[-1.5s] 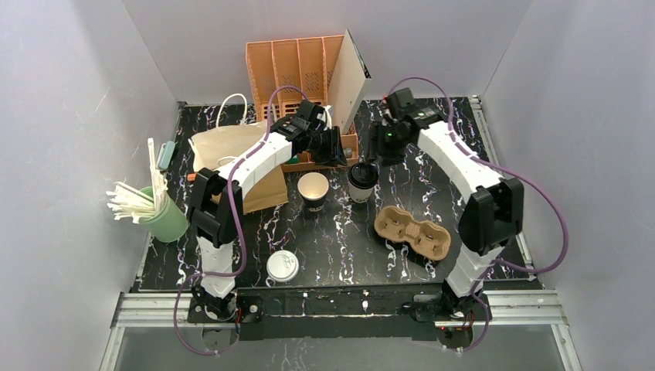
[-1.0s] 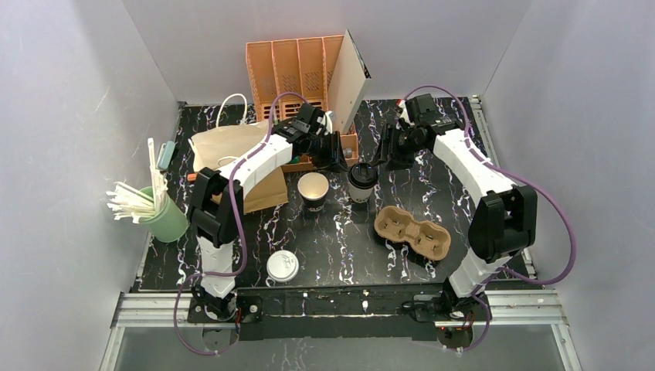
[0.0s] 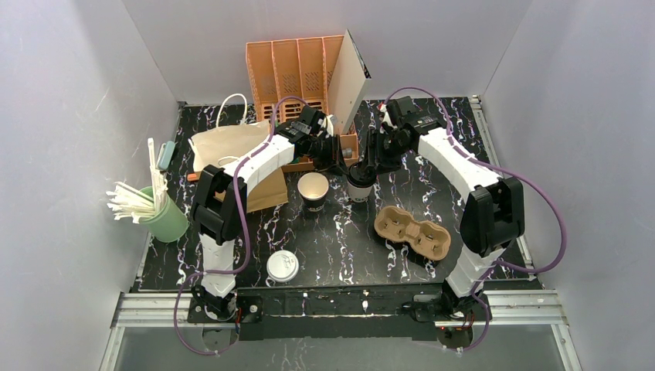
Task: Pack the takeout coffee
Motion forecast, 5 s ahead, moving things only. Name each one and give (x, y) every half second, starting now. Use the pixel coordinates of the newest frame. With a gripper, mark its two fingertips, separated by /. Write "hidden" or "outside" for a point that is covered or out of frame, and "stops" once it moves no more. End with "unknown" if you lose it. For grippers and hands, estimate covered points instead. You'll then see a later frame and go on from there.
left gripper: (348, 171)/(337, 174) (347, 171)/(336, 174) (347, 171)/(336, 173) (347, 171)/(336, 173) (347, 172)/(336, 174) (347, 172)/(336, 174) (347, 172)/(336, 174) (347, 172)/(336, 174) (348, 162)/(337, 166) stops
right gripper: (366, 168)/(380, 173) (359, 170)/(375, 176) (351, 172)/(370, 179) (349, 172)/(368, 179) (349, 172)/(368, 179) (349, 172)/(368, 179) (349, 173)/(368, 180) stops

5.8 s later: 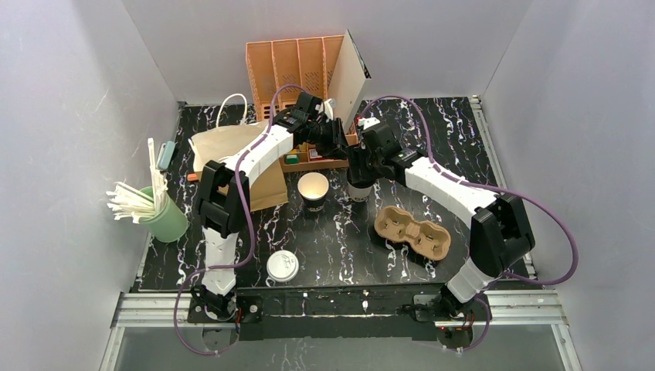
coffee cup with black lid: (361, 181) (361, 181) (363, 186) (364, 190) (367, 195) (369, 200) stops
left gripper: (349, 154)/(337, 159) (334, 165)/(321, 168) (332, 149)/(320, 153) (331, 141)/(318, 146) (329, 147)/(314, 152) (328, 153)/(311, 157) (358, 172)/(337, 180) (389, 188)/(366, 201) stops
right gripper: (349, 172)/(363, 183) (348, 171)/(363, 181) (350, 175)/(368, 184) (352, 176)/(372, 185) (354, 173)/(375, 182) (357, 170)/(377, 180) (385, 175)/(403, 186) (410, 183)/(427, 195) (402, 187)/(421, 198) (398, 191)/(416, 202) (389, 201)/(406, 212)

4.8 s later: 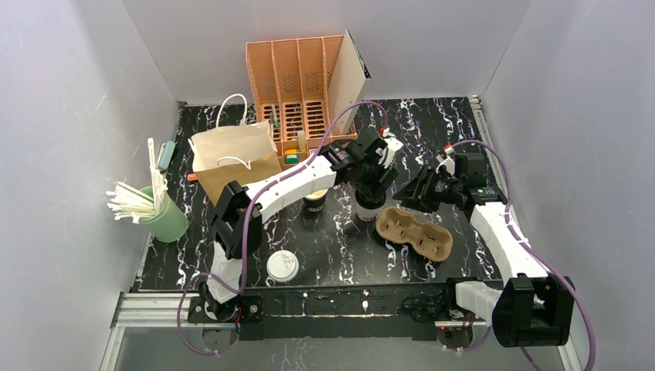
left gripper: (389, 188)/(365, 199) (389, 188)/(365, 199) (387, 189)/(363, 200) (386, 190)/(362, 201) (384, 192)/(359, 202) (383, 192)/(359, 201) (385, 190)/(364, 199) (378, 192)/(363, 203) (359, 198)/(352, 213) (353, 191)/(347, 202) (359, 189)/(350, 198)
right gripper: (394, 197)/(410, 207) (384, 207)/(401, 218) (381, 207)/(399, 217) (378, 207)/(397, 217) (376, 207)/(397, 217) (385, 203)/(401, 212) (390, 197)/(404, 207) (390, 195)/(405, 204) (389, 198)/(403, 207) (389, 199)/(403, 207) (386, 203)/(401, 211)

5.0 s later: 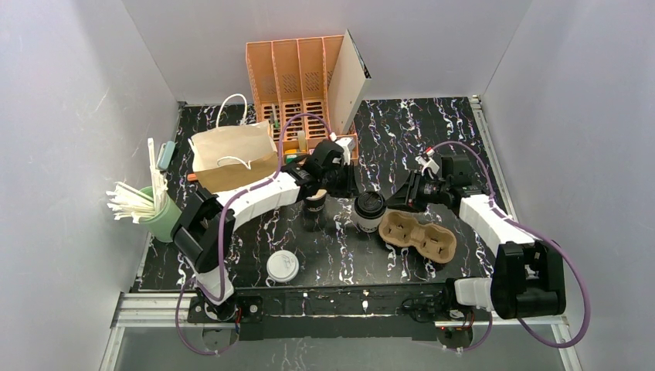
coffee cup with black lid: (369, 211) (364, 214) (364, 214) (364, 214) (363, 214) (362, 213) (362, 213) (366, 199) (372, 190) stops
left gripper: (358, 190)/(350, 199) (365, 186)/(354, 193) (372, 195)/(356, 205) (380, 211)/(355, 224) (381, 212)/(355, 224) (380, 211)/(354, 223) (380, 210)/(353, 223) (388, 194)/(362, 210) (398, 182)/(376, 200) (375, 184)/(358, 204) (339, 190)/(327, 213)
right gripper: (386, 203)/(401, 210) (385, 209)/(401, 217) (384, 208)/(401, 216) (383, 208)/(399, 216) (382, 209)/(397, 217) (381, 209)/(396, 217) (380, 209)/(396, 217) (393, 186)/(409, 197) (405, 184)/(421, 196) (400, 193)/(417, 204) (389, 204)/(406, 213)

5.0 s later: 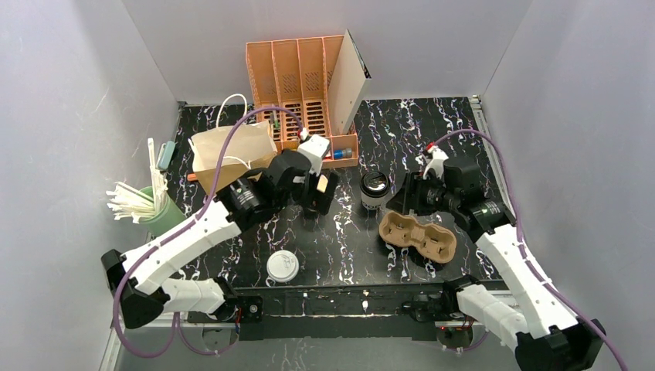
white cup lid: (283, 266) (283, 266) (283, 266) (283, 266) (283, 266) (288, 263) (304, 249) (314, 241) (314, 241) hidden hidden
left gripper: (336, 191)/(324, 214) (300, 221)/(294, 247) (289, 226)/(282, 250) (284, 235)/(274, 255) (293, 254)/(271, 265) (304, 252)/(277, 263) (329, 230)/(309, 243) (333, 213)/(325, 231) (293, 224)/(280, 239) (282, 222)/(268, 235) (280, 220)/(266, 234)
right gripper: (388, 205)/(405, 214) (369, 209)/(378, 228) (365, 199)/(384, 208) (365, 188)/(390, 189) (368, 188)/(394, 187) (373, 202)/(392, 191) (374, 214)/(388, 207) (358, 223)/(371, 239) (321, 236)/(335, 260) (298, 236)/(318, 258) (295, 236)/(315, 258)

